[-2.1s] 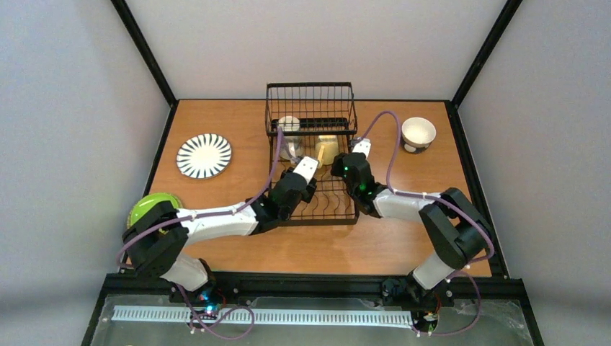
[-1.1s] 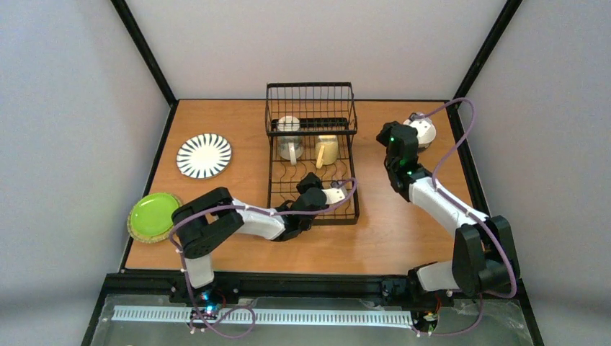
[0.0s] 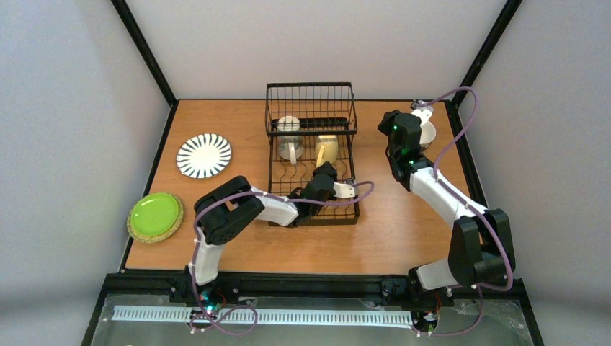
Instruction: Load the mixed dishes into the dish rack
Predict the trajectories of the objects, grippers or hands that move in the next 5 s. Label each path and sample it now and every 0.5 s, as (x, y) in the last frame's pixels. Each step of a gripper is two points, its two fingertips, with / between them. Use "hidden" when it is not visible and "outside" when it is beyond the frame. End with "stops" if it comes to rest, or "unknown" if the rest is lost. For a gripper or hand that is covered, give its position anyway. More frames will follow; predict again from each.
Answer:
yellow mug: (327, 150) (327, 148) (326, 142) stops
left gripper: (325, 163)/(330, 164) (326, 155)/(332, 156) (326, 148)/(331, 149) (327, 149)/(333, 150) (329, 151)/(335, 152) (336, 160)/(342, 162) (328, 167)/(335, 171) (302, 164)/(309, 169) (289, 162)/(295, 167) stops
right gripper: (378, 129)/(387, 116) (377, 127)/(386, 114) (377, 127)/(386, 114) (378, 126)/(387, 113) (379, 126)/(388, 112) (382, 126)/(391, 114) (388, 128)/(396, 118) (396, 132)/(405, 125) (399, 135)/(409, 130) (397, 138)/(408, 133) (397, 141)/(408, 136)

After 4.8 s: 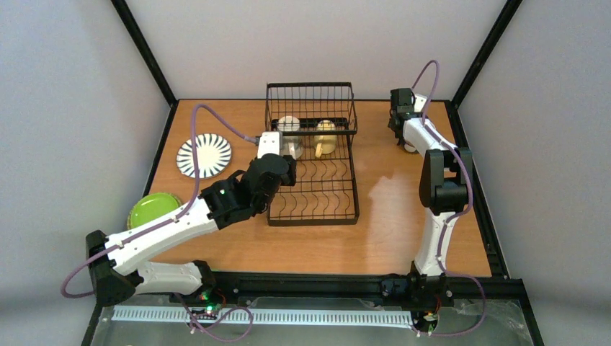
white bowl: (418, 133) (418, 133) (419, 133) (420, 135) (419, 134) (417, 133) (417, 131) (412, 130) (394, 136) hidden (328, 217)
left gripper: (288, 163)/(294, 169) (290, 164)/(295, 169) (291, 165)/(297, 171) (291, 167)/(297, 172) (291, 168)/(297, 174) (290, 171)/(296, 177) (290, 174)/(295, 180) (289, 179)/(295, 185) (290, 187)/(294, 192) (280, 187)/(282, 192) (284, 182)/(285, 188)
right gripper: (397, 141)/(408, 136) (397, 143)/(407, 137) (397, 144)/(406, 139) (396, 146)/(406, 141) (398, 145)/(404, 141) (398, 143)/(404, 141) (399, 142)/(404, 139) (394, 141)/(399, 138) (370, 157)/(375, 154) (342, 202)/(347, 198) (328, 234)/(330, 228)

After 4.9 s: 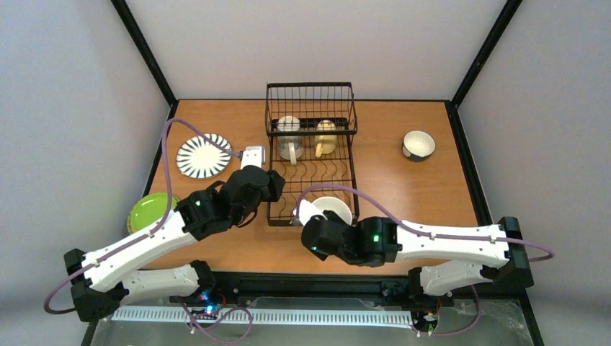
white bowl: (330, 215) (321, 225) (318, 224) (316, 223) (314, 224) (315, 223) (313, 215) (307, 202) (302, 190) (309, 177) (305, 170)
left gripper: (282, 180)/(284, 185) (293, 191)/(291, 200) (304, 201)/(297, 210) (306, 208)/(297, 216) (307, 208)/(298, 218) (306, 210)/(299, 216) (302, 208)/(296, 213) (296, 201)/(290, 207) (290, 195)/(284, 200) (297, 189)/(291, 194) (296, 183)/(290, 187)
right gripper: (329, 232)/(331, 227) (325, 243)/(326, 236) (323, 241)/(324, 235) (322, 241)/(323, 234) (322, 241)/(323, 234) (325, 241)/(323, 233) (334, 237)/(326, 228) (346, 227)/(332, 221) (361, 200)/(352, 187) (340, 174)/(342, 157) (335, 164)/(333, 156)

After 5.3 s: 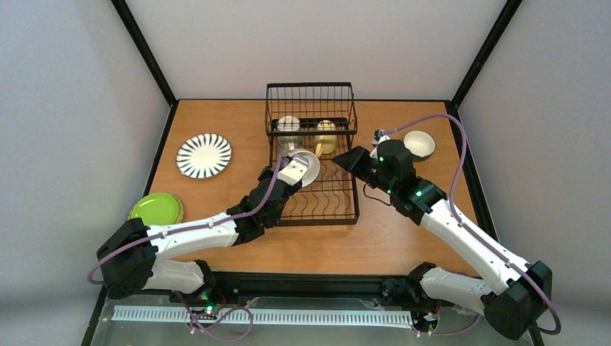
white bowl: (302, 168) (306, 174) (307, 179) (311, 183) (314, 185) (317, 184) (317, 187) (321, 183) (324, 178) (328, 173) (329, 176)
left gripper: (294, 180)/(288, 184) (295, 175)/(289, 177) (297, 176)/(291, 177) (300, 179)/(294, 180) (303, 182)/(297, 182) (305, 181)/(300, 185) (304, 178)/(303, 192) (300, 175)/(305, 189) (303, 175)/(303, 186) (306, 175)/(301, 183) (311, 171)/(306, 182)
right gripper: (333, 162)/(332, 158) (323, 166)/(321, 162) (335, 168)/(333, 162) (331, 185)/(330, 173) (329, 196)/(327, 181) (330, 197)/(327, 185) (329, 198)/(326, 189) (334, 195)/(330, 187) (336, 192)/(332, 186) stops

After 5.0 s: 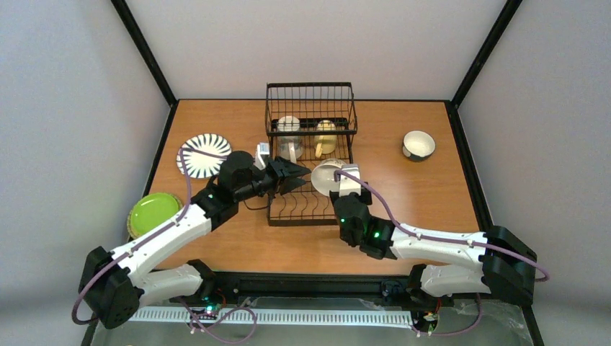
left gripper: (311, 171)/(306, 182) (314, 170)/(311, 183) (317, 162)/(314, 177) (323, 157)/(320, 173) (329, 153)/(326, 168) (332, 153)/(324, 168) (334, 154)/(324, 169) (335, 157)/(324, 170) (336, 158)/(324, 170) (337, 162)/(324, 171) (338, 166)/(324, 173)
right gripper: (339, 193)/(334, 188) (339, 193)/(334, 188) (336, 191)/(331, 186) (336, 191)/(331, 186) (336, 191)/(331, 186) (336, 189)/(330, 184) (335, 186)/(329, 182) (336, 187)/(330, 182) (336, 187)/(330, 183) (339, 184)/(328, 184) (343, 179)/(324, 186)

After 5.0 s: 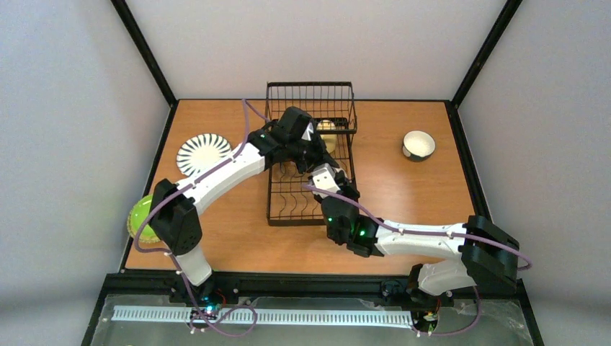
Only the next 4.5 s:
white bowl: (326, 180) (319, 189) (315, 196) (319, 196) (323, 196) (328, 196) (332, 196) (336, 196) stops
left gripper: (338, 166)/(324, 173) (327, 172)/(314, 180) (319, 176)/(307, 185) (322, 176)/(312, 184) (324, 175)/(316, 183) (327, 175)/(320, 181) (329, 175)/(324, 180) (332, 175)/(329, 179) (331, 151)/(329, 155) (341, 176)/(335, 175)
right gripper: (343, 179)/(324, 186) (345, 177)/(324, 184) (349, 174)/(325, 181) (356, 171)/(333, 176) (363, 167)/(340, 171) (371, 164)/(347, 166) (378, 160)/(355, 161) (385, 157)/(362, 156) (389, 156)/(366, 153) (398, 157)/(376, 150)

